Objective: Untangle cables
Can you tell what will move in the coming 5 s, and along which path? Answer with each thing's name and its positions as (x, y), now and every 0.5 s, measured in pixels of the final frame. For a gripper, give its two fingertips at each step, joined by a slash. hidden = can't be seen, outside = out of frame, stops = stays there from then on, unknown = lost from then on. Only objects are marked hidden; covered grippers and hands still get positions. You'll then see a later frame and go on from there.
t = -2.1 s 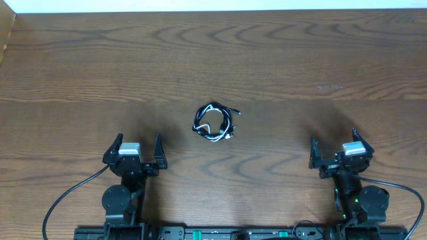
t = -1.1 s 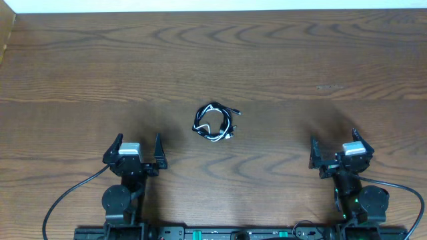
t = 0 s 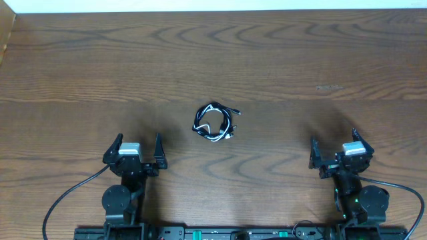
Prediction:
black cable: (214, 121) (214, 121) (214, 121) (214, 121) (214, 121) (214, 121) (214, 121) (214, 121) (215, 122) (217, 122) (222, 115)
white cable: (215, 125) (215, 125) (215, 125) (215, 125) (215, 125) (215, 125) (215, 125) (215, 125) (215, 127) (216, 127) (220, 117)
robot's left gripper: (123, 136)/(158, 135) (123, 135)/(158, 135) (126, 136)/(160, 136) (124, 108)/(159, 106) (152, 89)/(187, 91) (179, 105)/(208, 110) (177, 123)/(194, 114) (185, 133)/(194, 125) (190, 135)/(199, 127) (195, 129)/(196, 128) (202, 102)/(203, 102)
robot's right gripper: (312, 137)/(349, 131) (312, 137)/(349, 131) (312, 137)/(349, 131) (307, 141)/(343, 133) (309, 126)/(346, 117) (299, 99)/(330, 93) (289, 99)/(311, 96) (291, 99)/(314, 97) (291, 100)/(315, 98) (292, 100)/(316, 99) (291, 97)/(315, 95)

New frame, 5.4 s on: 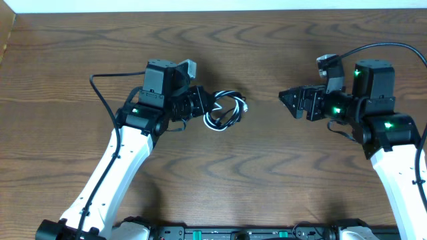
black cable: (225, 109) (239, 102) (235, 95) (245, 99) (250, 101) (250, 101) (250, 102) (250, 104) (239, 109) (231, 102) (234, 87)
white cable: (223, 110) (237, 104) (233, 98) (245, 103) (251, 106) (251, 106) (251, 106) (251, 107) (241, 111) (232, 103) (234, 88)
robot's left gripper: (213, 99)/(213, 99) (226, 92)/(227, 92) (220, 86)/(221, 86) (229, 78)/(229, 77) (226, 83)/(227, 82) (231, 105)/(236, 104) (242, 107)/(256, 112) (242, 110)/(245, 111) (245, 91)/(247, 92) (241, 81)/(242, 81) (239, 66)/(240, 65)
robot's right gripper: (280, 94)/(302, 91) (259, 92)/(278, 89) (241, 93)/(261, 97) (253, 99)/(264, 104) (275, 108)/(284, 111) (292, 100)/(309, 106) (297, 102)/(316, 108) (297, 103)/(317, 109) (281, 94)/(299, 97) (259, 95)/(275, 96) (245, 81)/(258, 81)

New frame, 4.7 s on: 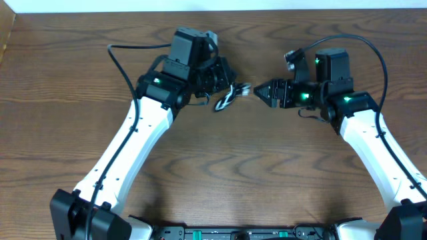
black cable: (231, 94) (236, 80) (234, 95) (226, 97) (225, 83) (230, 91) (235, 99) (236, 109) (227, 125) (230, 126) (233, 128)
white cable: (232, 94) (236, 82) (236, 93) (230, 93) (228, 83) (231, 90) (235, 98) (236, 108) (229, 125) (231, 129) (233, 132)
robot's left gripper: (233, 75)/(234, 74) (244, 62)/(245, 61) (248, 63)/(249, 63) (246, 59)/(247, 59) (243, 58)/(244, 57) (243, 58)/(244, 57) (243, 59)/(244, 58) (234, 90)/(235, 90) (226, 117)/(226, 117) (216, 132)/(233, 132) (231, 133)/(249, 132)
robot's right gripper: (254, 89)/(270, 88) (239, 75)/(252, 78) (238, 69)/(248, 75) (236, 78)/(245, 84) (238, 76)/(249, 81) (237, 77)/(247, 82) (245, 88)/(253, 91) (258, 100)/(261, 101) (255, 105)/(263, 107) (267, 99)/(284, 104) (275, 100)/(293, 106)

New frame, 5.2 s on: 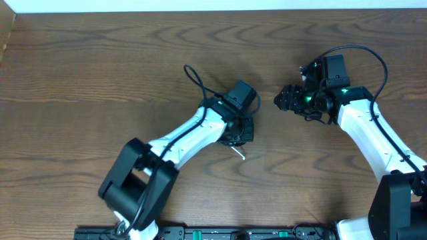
black cable: (234, 128) (234, 123) (236, 117) (236, 111) (231, 105) (226, 99) (221, 96) (217, 92) (225, 94) (234, 99) (227, 109)
white cable: (234, 133) (235, 129) (236, 124) (237, 118) (230, 111) (223, 103) (219, 99) (217, 94) (227, 98) (241, 102) (227, 113)
robot's left gripper: (236, 137)/(249, 136) (247, 129)/(248, 129) (242, 117)/(243, 117) (242, 113)/(243, 112) (237, 99)/(237, 98) (237, 93)/(237, 92) (236, 93)/(236, 91) (235, 90)/(235, 89) (236, 91)/(236, 90) (234, 98)/(235, 97) (225, 113)/(225, 113)
robot's right gripper: (275, 100)/(293, 106) (273, 98)/(291, 104) (264, 98)/(274, 99) (251, 102)/(264, 103) (246, 98)/(258, 97) (239, 99)/(250, 97) (229, 93)/(238, 92) (225, 85)/(235, 84) (231, 82)/(231, 82) (266, 97)/(266, 97) (314, 109)/(314, 109)

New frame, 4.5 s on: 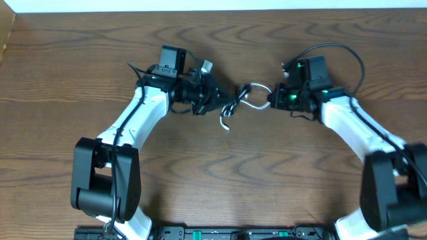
black cable: (234, 100) (227, 110) (240, 119) (238, 118) (236, 116) (234, 115) (214, 110) (236, 109) (234, 112) (231, 115) (231, 116)
white cable: (242, 102) (225, 113) (242, 120) (242, 120) (242, 120) (242, 121) (220, 110) (242, 108) (237, 110) (232, 112) (230, 112)
robot's left gripper: (233, 100)/(233, 99) (225, 113)/(225, 113) (232, 125)/(233, 125) (228, 129)/(229, 129) (227, 128)/(228, 128) (219, 123)/(220, 123) (210, 116)/(211, 116) (230, 106)/(230, 106) (233, 105)/(234, 104) (236, 106)/(237, 104) (237, 106)/(237, 105)
robot's right gripper: (268, 97)/(268, 97) (314, 110)/(315, 110) (267, 98)/(281, 101) (250, 113)/(265, 117) (244, 124)/(248, 125) (272, 120)/(272, 120) (323, 120)/(323, 120) (256, 102)/(270, 102) (246, 107)/(261, 104) (242, 110)/(253, 106) (238, 102)/(246, 98)

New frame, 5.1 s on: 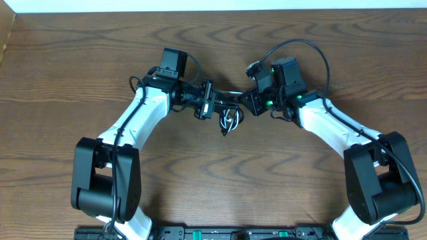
black cable: (231, 115) (234, 104) (237, 108) (236, 110) (236, 111) (235, 113) (236, 113) (244, 104) (252, 102) (248, 103) (241, 117)
white cable: (230, 112) (237, 99) (241, 109) (241, 111) (241, 113) (241, 115) (242, 112) (262, 102) (274, 108) (271, 119) (266, 129)
robot's left gripper: (237, 106)/(237, 105) (236, 106)/(237, 105) (237, 106)/(238, 105) (241, 107)/(242, 106) (241, 106)/(241, 106) (240, 106)/(240, 105) (240, 106)/(240, 105) (237, 105)/(238, 105) (242, 104)/(242, 103) (242, 91)/(243, 90) (224, 100)/(225, 99)
robot's right gripper: (239, 98)/(242, 97) (255, 87)/(255, 87) (256, 100)/(263, 97) (253, 111)/(256, 102) (264, 110)/(270, 105) (256, 115)/(259, 106) (249, 115)/(249, 115) (283, 94)/(283, 94) (305, 108)/(305, 108) (296, 136)/(296, 136) (297, 147)/(297, 147)

